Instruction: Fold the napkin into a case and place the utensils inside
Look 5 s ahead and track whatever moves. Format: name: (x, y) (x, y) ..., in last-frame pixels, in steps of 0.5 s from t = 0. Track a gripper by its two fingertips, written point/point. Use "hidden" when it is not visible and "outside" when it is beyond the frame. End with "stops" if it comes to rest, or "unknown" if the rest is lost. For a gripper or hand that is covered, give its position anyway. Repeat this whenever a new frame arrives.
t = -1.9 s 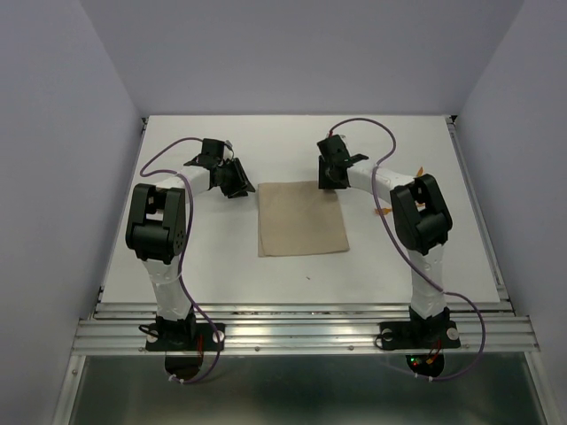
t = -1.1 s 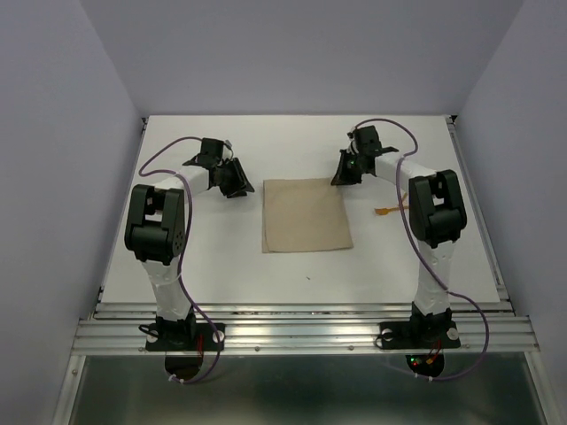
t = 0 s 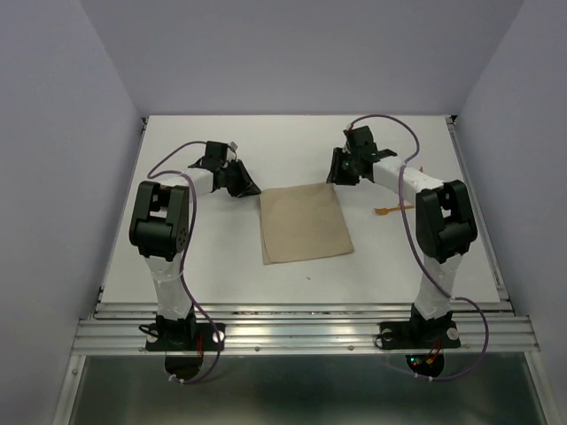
robot's left gripper: (259, 192)/(260, 191) (247, 199)/(258, 192) (202, 179)/(212, 169) (203, 188)/(213, 179) (204, 194)/(214, 185) (228, 204)/(241, 192) (240, 208)/(254, 196) (247, 217)/(259, 203) (258, 209)/(258, 209) (257, 213)/(257, 213) (256, 214)/(256, 214)
robot's right gripper: (326, 182)/(334, 183) (269, 195)/(273, 194) (256, 198)/(274, 193) (261, 202)/(273, 198) (264, 200)/(264, 200) (255, 217)/(255, 217) (255, 217)/(255, 217) (255, 217)/(255, 217) (255, 217)/(255, 217) (260, 215)/(277, 210) (258, 240)/(275, 228)

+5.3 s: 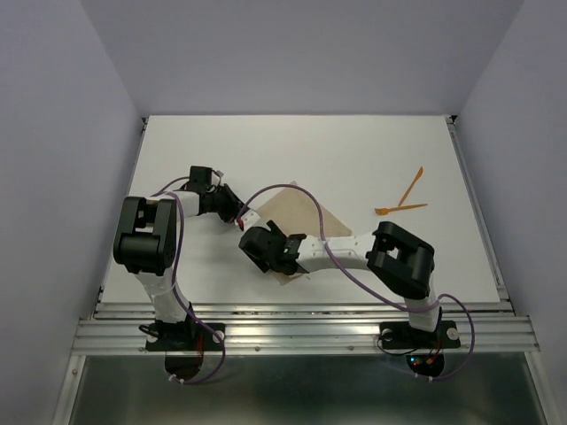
robot's right gripper: (264, 254)/(278, 242) (275, 248)/(277, 246) (274, 249)/(281, 245) (279, 249)/(279, 249) (281, 245)/(281, 245) (277, 253)/(277, 253) (281, 250)/(282, 250) (282, 250)/(288, 249) (290, 244)/(291, 244) (288, 237)/(289, 237) (268, 257)/(270, 256)

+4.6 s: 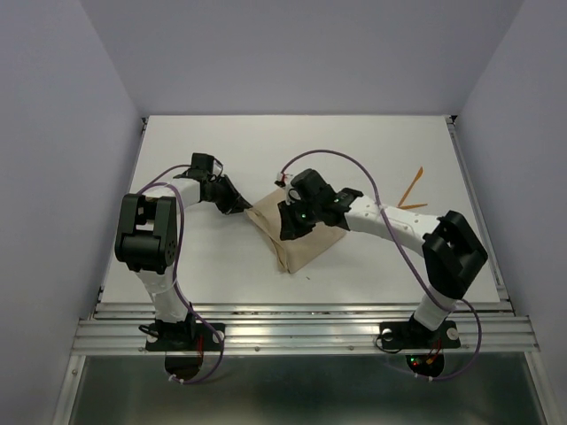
robot's left gripper: (251, 208)/(251, 208) (251, 208)/(251, 208) (251, 207)/(251, 207) (250, 208)/(250, 208) (243, 200)/(249, 195) (234, 204)/(246, 197) (235, 216)/(246, 209) (243, 213)/(243, 213) (251, 205)/(251, 205) (256, 202)/(256, 202) (257, 203)/(257, 203)
robot's right gripper: (280, 238)/(282, 238) (271, 256)/(272, 255) (280, 247)/(281, 247) (285, 249)/(285, 249) (287, 250)/(288, 250) (285, 252)/(285, 252) (284, 253)/(284, 253) (284, 253)/(284, 253) (284, 252)/(286, 251) (271, 231)/(287, 227) (263, 219)/(280, 214)

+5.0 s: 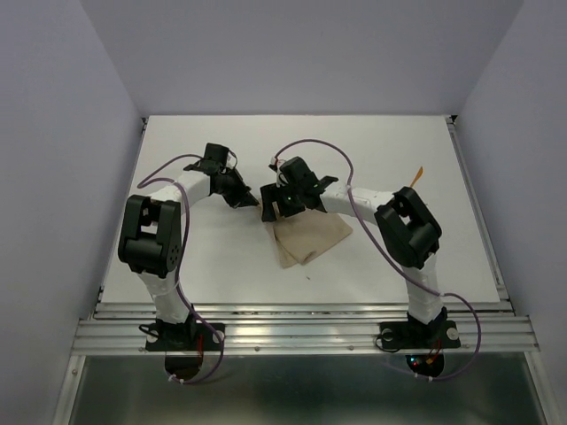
robot's left gripper: (257, 203)/(257, 203) (258, 202)/(258, 202) (259, 202)/(259, 202) (255, 205)/(261, 199) (253, 197)/(263, 188) (243, 198)/(243, 198) (249, 212)/(249, 212) (256, 206)/(256, 206) (260, 202)/(260, 202) (264, 196)/(264, 196) (266, 191)/(266, 191)
robot's right gripper: (263, 219)/(280, 214) (263, 220)/(275, 216) (264, 220)/(269, 219) (264, 214)/(264, 214) (267, 205)/(267, 205) (266, 208)/(266, 208) (266, 208)/(266, 208) (267, 208)/(275, 209) (264, 203)/(277, 203) (260, 197)/(275, 199) (263, 193)/(277, 196)

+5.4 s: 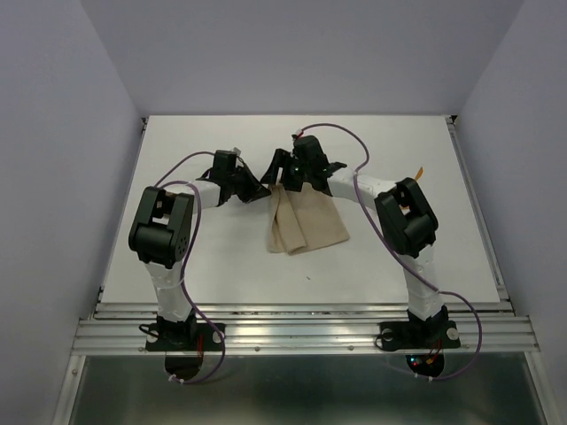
beige cloth napkin: (306, 216) (305, 217) (305, 217) (305, 217) (304, 218) (301, 217) (299, 217) (299, 217) (299, 217) (299, 220) (299, 230)
robot's left gripper: (270, 192)/(270, 192) (270, 194)/(270, 194) (270, 193)/(270, 193) (269, 197)/(269, 197) (249, 209)/(250, 209) (223, 217)/(233, 209) (238, 207)/(246, 201) (269, 186)/(269, 186) (271, 192)/(271, 192) (268, 203)/(269, 202) (252, 202)/(258, 199)
robot's right gripper: (261, 181)/(275, 186) (263, 183)/(279, 187) (263, 187)/(274, 189) (270, 189)/(270, 189) (263, 194)/(267, 194) (284, 190)/(285, 190) (292, 211)/(292, 211) (295, 218)/(295, 218) (293, 249)/(293, 249) (297, 255)/(297, 255) (300, 253)/(304, 252)

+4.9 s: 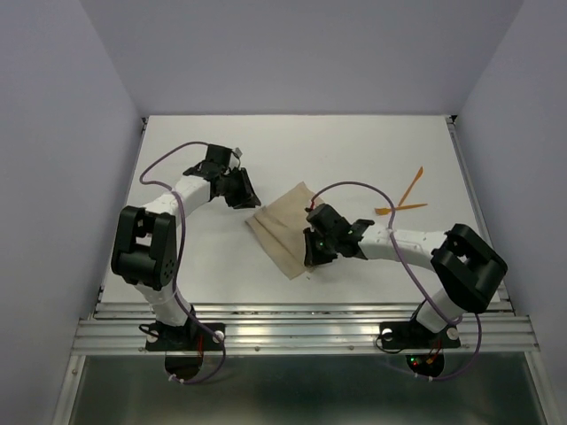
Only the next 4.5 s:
robot's left gripper: (256, 205)/(260, 203) (206, 192)/(212, 188) (192, 205)/(197, 200) (194, 209)/(199, 204) (196, 212)/(201, 207) (207, 218)/(218, 208) (210, 222)/(220, 213) (211, 223)/(221, 214) (215, 225)/(224, 216) (216, 227)/(225, 218)
robot's right gripper: (305, 262)/(306, 262) (259, 226)/(271, 220) (243, 226)/(253, 219) (251, 222)/(251, 222) (243, 227)/(243, 227) (241, 225)/(245, 223) (249, 210)/(263, 204) (249, 220)/(264, 215) (242, 223)/(256, 218) (239, 224)/(252, 219)

